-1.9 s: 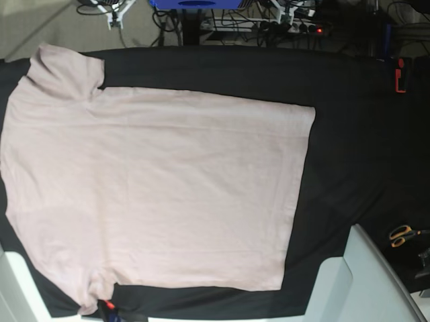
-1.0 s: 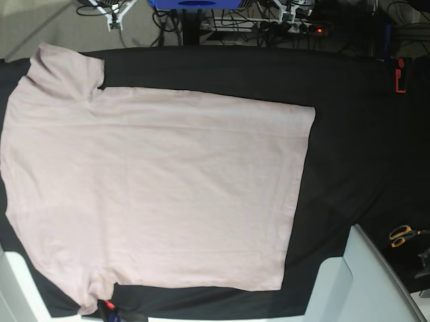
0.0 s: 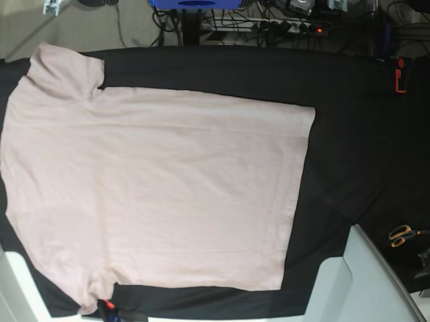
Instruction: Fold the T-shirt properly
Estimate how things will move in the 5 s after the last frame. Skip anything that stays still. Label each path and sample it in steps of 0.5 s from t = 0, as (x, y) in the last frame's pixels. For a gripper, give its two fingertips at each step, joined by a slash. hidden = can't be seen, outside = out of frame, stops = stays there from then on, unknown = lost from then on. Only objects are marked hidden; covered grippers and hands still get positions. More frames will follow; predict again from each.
robot's left gripper: (331, 2)/(331, 2) (369, 88)/(369, 88) (370, 118)/(365, 118) (389, 108)/(384, 109) (387, 106)/(382, 107) (387, 107)/(382, 108) (372, 100)/(357, 106) (333, 105)/(318, 111) (319, 117)/(305, 125) (293, 115)/(291, 116) (295, 120)/(294, 120)
robot's right gripper: outside (36, 85)/(23, 81) (24, 85)/(5, 71) (21, 85)/(4, 72) (33, 90)/(17, 76) (45, 86)/(32, 75) (47, 74)/(47, 74) (47, 74)/(47, 73) (47, 74)/(47, 73) (47, 73)/(47, 73) (45, 83)/(45, 83)

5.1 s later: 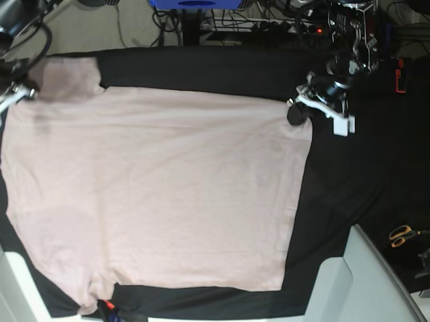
pale pink T-shirt: (144, 183) (142, 196) (140, 208) (141, 214) (141, 219) (142, 221) stops
robot's left gripper: (294, 124)/(293, 124) (284, 158)/(282, 158) (277, 181)/(276, 182) (277, 193)/(276, 194) (283, 192)/(282, 192) (287, 198)/(285, 198) (286, 204)/(284, 205) (312, 214)/(284, 222) (324, 149)/(295, 149) (319, 138)/(289, 138) (313, 143)/(286, 148)
robot's right gripper: (34, 99)/(34, 98) (38, 144)/(38, 144) (39, 174)/(39, 174) (38, 192)/(38, 191) (40, 210)/(40, 209) (44, 219)/(44, 218) (45, 229)/(36, 222) (6, 224)/outside (5, 165)/(8, 140) (7, 178)/(11, 154) (20, 162)/(20, 161)

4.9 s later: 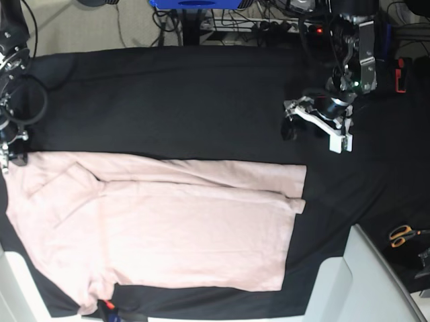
pale pink T-shirt: (142, 223) (142, 223) (142, 223) (142, 223) (146, 214) (151, 197) (153, 175) (155, 153) (157, 145) stops
robot's left gripper: (315, 137)/(287, 140) (316, 157)/(295, 170) (304, 173)/(285, 189) (289, 176)/(288, 177) (292, 164)/(291, 165) (299, 139)/(298, 139) (302, 105)/(302, 105) (321, 96)/(320, 96) (320, 80)/(320, 80) (320, 80)/(320, 80) (328, 74)/(316, 78)
robot's right gripper: (20, 164)/(20, 160) (20, 162)/(20, 161) (20, 162)/(20, 161) (20, 162)/(20, 161) (19, 159)/(19, 158) (11, 153)/(11, 152) (7, 121)/(7, 120) (12, 93)/(11, 93) (16, 92)/(16, 91) (20, 87)/(20, 86) (22, 91)/(21, 79)

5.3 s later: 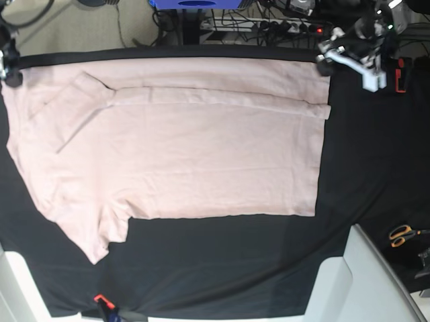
robot's left gripper: (341, 66)/(324, 72) (395, 94)/(378, 102) (399, 131)/(380, 136) (398, 129)/(379, 135) (397, 129)/(378, 134) (396, 130)/(377, 135) (396, 130)/(377, 136) (399, 122)/(378, 126) (398, 125)/(377, 129) (398, 130)/(378, 135) (397, 133)/(377, 138)
robot's right gripper: (13, 83)/(12, 63) outside (20, 203)/(2, 191) (32, 185)/(12, 174) (25, 184)/(22, 183) (21, 185)/(20, 185) (21, 192)/(6, 188) (31, 194)/(13, 189) (29, 186)/(26, 185) (26, 182)/(26, 182) (28, 163)/(27, 162)

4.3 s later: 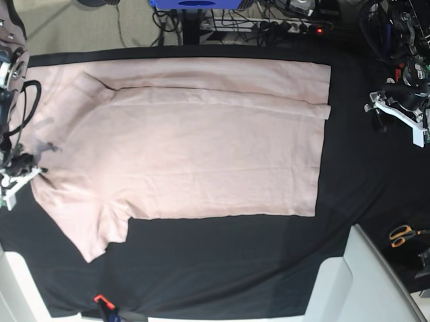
robot's left gripper: (398, 125)/(377, 130) (397, 134)/(376, 139) (395, 127)/(375, 132) (395, 127)/(375, 132) (395, 127)/(375, 132) (388, 149)/(368, 154) (353, 203)/(322, 214) (329, 205)/(297, 217) (315, 204)/(285, 215) (304, 198)/(304, 198) (303, 200)/(303, 201)
robot's right gripper: (31, 181)/(31, 181) (28, 181)/(28, 181) (41, 149)/(28, 147) (33, 185)/(14, 181) (46, 172)/(28, 166) (40, 171)/(39, 171) (41, 178)/(40, 177) (40, 176)/(40, 176) (40, 176)/(39, 176) (40, 176)/(39, 176) (38, 188)/(38, 188)

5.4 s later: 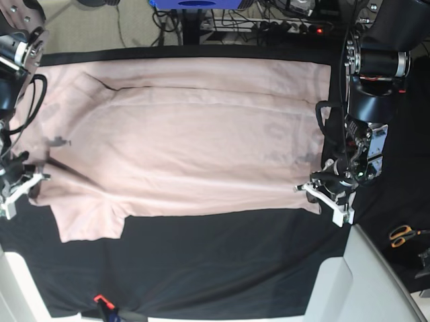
pale pink T-shirt: (159, 140) (159, 141) (159, 132) (160, 125) (161, 121) (161, 118) (161, 118) (161, 118) (163, 116) (165, 111) (166, 106)
robot's left gripper: (311, 200)/(311, 200) (312, 212)/(311, 212) (307, 192)/(306, 192) (311, 162)/(310, 162) (315, 151)/(314, 151) (312, 151)/(311, 151) (312, 150)/(311, 150) (312, 152)/(311, 151) (312, 160)/(311, 159) (314, 163)/(313, 162) (318, 137)/(318, 136)
robot's right gripper: (35, 199)/(34, 199) (34, 210)/(34, 210) (21, 198)/(20, 198) (23, 158)/(22, 158) (13, 161)/outside (64, 203)/(43, 198) (67, 196)/(52, 193) (61, 195)/(60, 195) (43, 204)/(43, 204) (35, 158)/(34, 159) (43, 125)/(43, 125)

